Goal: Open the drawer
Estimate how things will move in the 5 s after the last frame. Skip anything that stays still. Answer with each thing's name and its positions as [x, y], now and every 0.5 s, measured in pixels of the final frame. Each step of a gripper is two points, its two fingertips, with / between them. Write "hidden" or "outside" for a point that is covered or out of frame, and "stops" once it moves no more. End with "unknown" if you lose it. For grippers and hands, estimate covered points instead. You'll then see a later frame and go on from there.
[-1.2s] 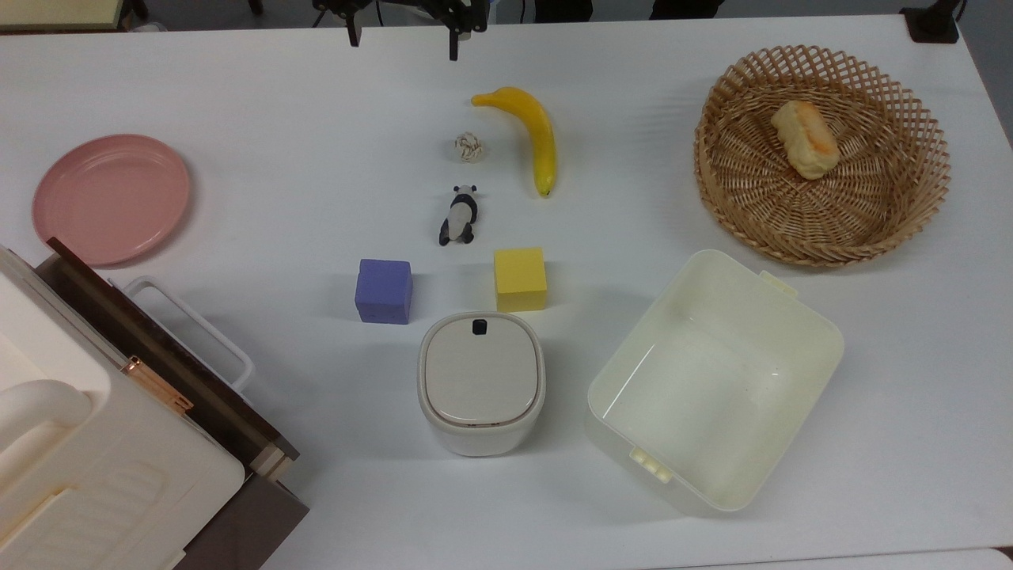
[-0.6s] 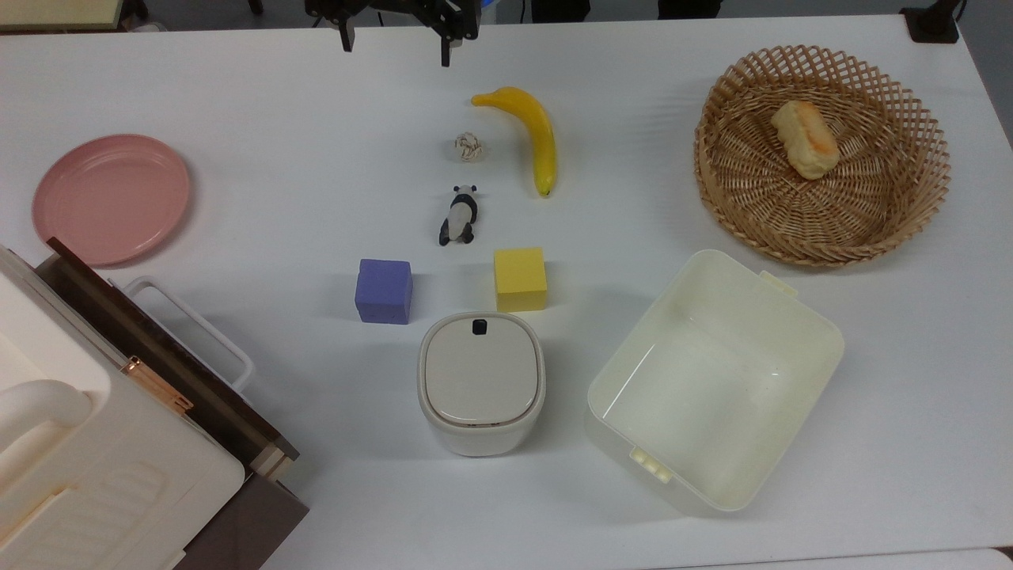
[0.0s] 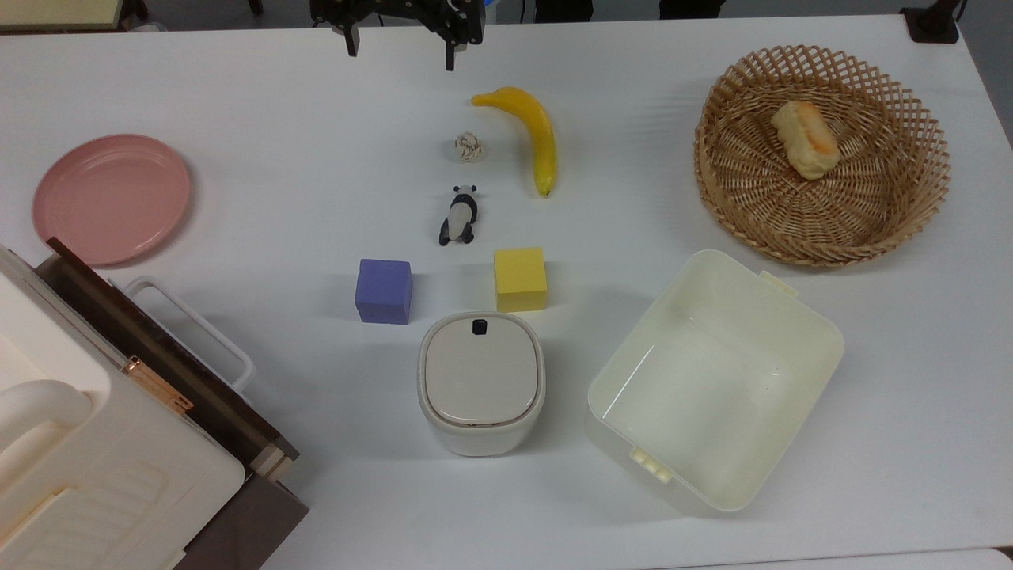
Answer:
gripper: [358, 51]/[446, 63] [360, 54]/[448, 66] [370, 55]/[457, 65] [372, 55]/[460, 65] [375, 56]/[458, 66] [362, 84]/[450, 81] [287, 168]/[374, 159] [198, 232]/[287, 220] [143, 282]/[232, 269] [147, 313]/[226, 295] [162, 317]/[230, 299]

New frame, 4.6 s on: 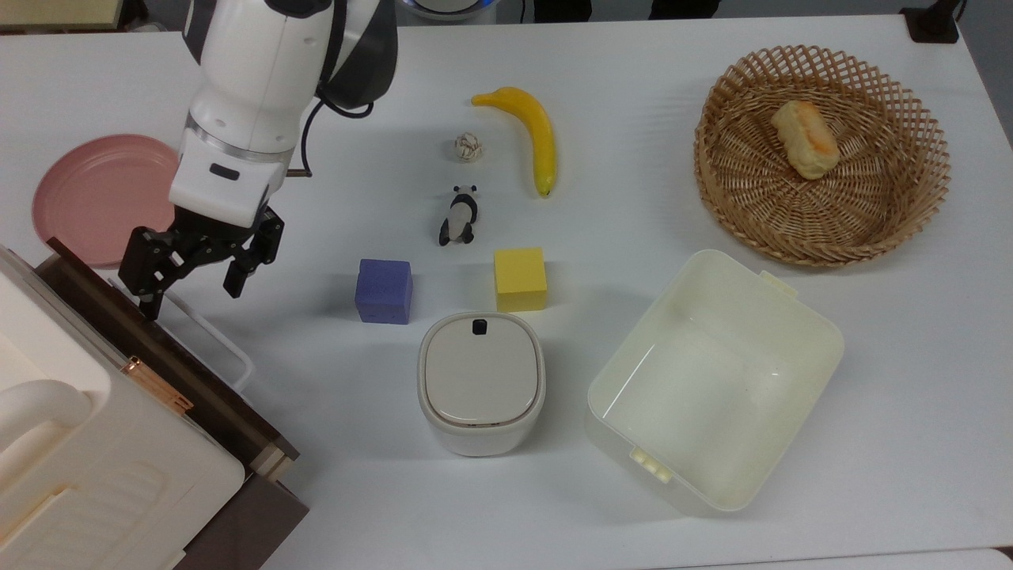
brown wooden drawer with white handle: [108, 404] [108, 404] [108, 404] [108, 404] [109, 403] [111, 402] [131, 386] [164, 359] [174, 350] stops
gripper: [150, 313]/[228, 296] [165, 319]/[228, 301] [173, 329]/[228, 313] [181, 333]/[224, 319] [194, 335]/[217, 328] [197, 335]/[210, 330] [217, 322]/[228, 318] [257, 290]/[268, 287] [267, 286]/[294, 278] [277, 263]/[345, 250] [350, 180]/[431, 167]

